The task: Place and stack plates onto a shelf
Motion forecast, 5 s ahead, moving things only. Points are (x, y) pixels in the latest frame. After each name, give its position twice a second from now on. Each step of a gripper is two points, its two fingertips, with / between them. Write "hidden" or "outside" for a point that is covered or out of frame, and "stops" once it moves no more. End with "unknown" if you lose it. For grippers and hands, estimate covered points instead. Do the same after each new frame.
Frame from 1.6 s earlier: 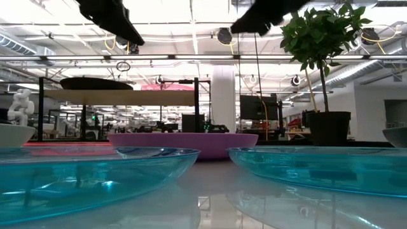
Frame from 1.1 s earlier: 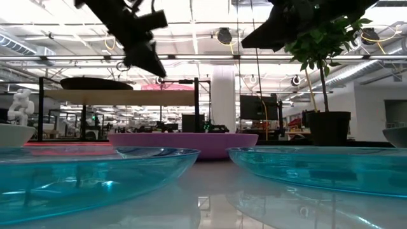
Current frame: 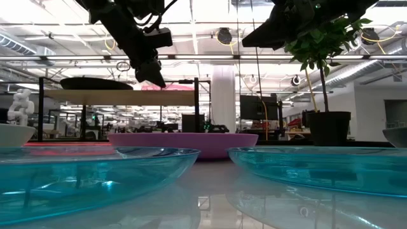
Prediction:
purple plate: (183, 145) (183, 145) (183, 145) (183, 145) (183, 145) (183, 145) (183, 145) (183, 145) (183, 142) (187, 118) (181, 70)
robot's left gripper: (163, 83)/(164, 86) (160, 82)/(161, 86) (153, 50)/(153, 51) (137, 33)/(134, 32) (121, 26)/(115, 22) (126, 49)/(111, 44) (128, 84)/(92, 85) (138, 126)/(104, 143) (122, 138)/(117, 141) (124, 132)/(123, 133) (118, 78)/(117, 78)
robot's right gripper: (241, 40)/(240, 42) (241, 40)/(240, 42) (243, 44)/(242, 46) (250, 40)/(248, 44) (255, 40)/(252, 45) (258, 42)/(254, 48) (259, 38)/(255, 44) (262, 38)/(257, 45) (265, 44)/(259, 49) stops

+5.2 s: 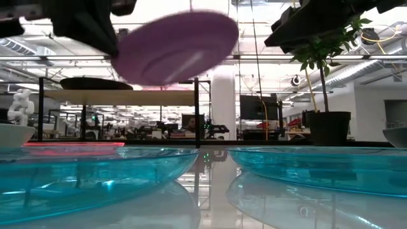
purple plate: (175, 48) (164, 43) (153, 42) (133, 44) (107, 48) (99, 60) (100, 68) (100, 70) (100, 71) (97, 78) (97, 80)
robot's left gripper: (119, 54)/(118, 55) (127, 32)/(126, 32) (128, 47)/(128, 47) (120, 37)/(120, 37) (95, 43)/(95, 43) (94, 49)/(94, 49) (97, 60)/(97, 60) (98, 61)/(98, 61) (102, 61)/(101, 61) (98, 72)/(98, 72) (98, 74)/(98, 74)
robot's right gripper: (267, 37)/(261, 42) (267, 41)/(261, 44) (256, 48)/(252, 49) (251, 53)/(248, 53) stops

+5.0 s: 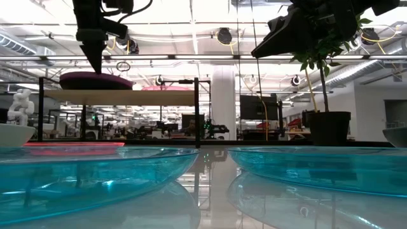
transparent blue plate: (332, 168) (332, 168) (332, 168) (332, 168) (332, 168) (332, 168) (327, 161) (315, 143) (303, 124) (262, 85) (224, 56)
robot's left gripper: (98, 74)/(98, 74) (100, 63)/(101, 64) (106, 48)/(106, 44) (120, 41)/(117, 34) (129, 33)/(124, 24) (133, 31)/(128, 21) (133, 33)/(128, 24) (133, 33)/(128, 24) (132, 34)/(127, 26) (130, 37)/(124, 30) (120, 42)/(114, 36)
robot's right gripper: (251, 53)/(248, 53) (251, 52)/(249, 53) (263, 41)/(258, 45) outside/(325, 5) outside outside outside outside (394, 123)/(394, 123) (299, 46)/(299, 46) (249, 54)/(249, 54)

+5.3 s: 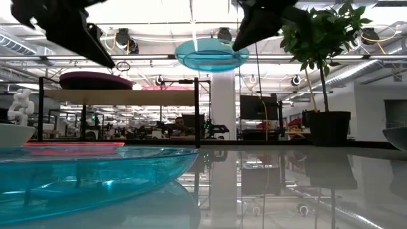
transparent blue plate: (212, 55) (197, 57) (182, 59) (173, 70) (172, 74) (167, 80) (166, 81) (167, 86) stops
robot's left gripper: (114, 67)/(108, 65) (118, 73)/(113, 72) (123, 67)/(119, 64) (124, 66)/(119, 63) (124, 66)/(119, 63) (124, 66)/(119, 63) (124, 66)/(119, 63) (123, 66)/(119, 63) (123, 66)/(119, 63) (119, 64)/(113, 60) (106, 58)/(98, 49)
robot's right gripper: (231, 49)/(231, 49) (215, 46)/(215, 46) (194, 60)/(194, 60) (184, 74)/(184, 74) (183, 75)/(183, 75) (183, 75)/(182, 73) (181, 71)/(180, 66) (182, 63)/(183, 59) (185, 58)/(186, 55) (230, 27)/(229, 30) (300, 39)/(294, 46)

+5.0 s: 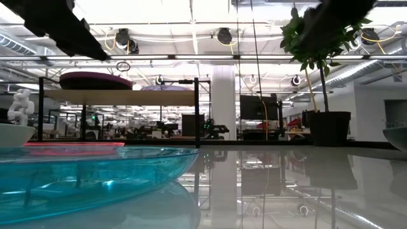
dark teal plate: (401, 138) (401, 138) (401, 138) (401, 138) (395, 133) (368, 111) (341, 88) (275, 81) (234, 94) (211, 91) (207, 89)
robot's left gripper: (106, 58)/(98, 49) (91, 54)/(80, 42) (92, 67)/(80, 57) (99, 64)/(87, 54) (99, 64)/(87, 54) (99, 64)/(88, 54) (107, 54)/(96, 45) (126, 42)/(114, 39) (139, 45)/(115, 54) (149, 56)/(127, 73) (151, 91)/(135, 102)
robot's right gripper: (300, 39)/(294, 46) (399, 21)/(382, 37) outside outside outside outside outside (345, 83)/(345, 83) (300, 99)/(300, 99) (268, 93)/(268, 93) (266, 90)/(266, 90)

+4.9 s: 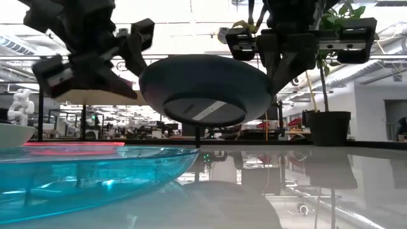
dark teal plate: (207, 90) (207, 87) (196, 85) (202, 75) (209, 56) (200, 45) (171, 47) (139, 51) (108, 55) (103, 63) (98, 72)
robot's left gripper: (152, 85)/(134, 97) (150, 93)/(141, 99) (139, 98)/(137, 100) (149, 90)/(147, 91) (161, 64)/(159, 65) (159, 49)/(158, 49) (147, 41)/(146, 41) (124, 34)/(123, 34) (100, 50)/(99, 51) (93, 64)/(92, 64) (95, 68)/(93, 70)
robot's right gripper: (265, 91)/(265, 91) (272, 86)/(272, 86) (251, 81)/(248, 80) (216, 32)/(200, 40) outside outside/(243, 4) (264, 14)/(258, 33) (270, 30)/(263, 46) stops

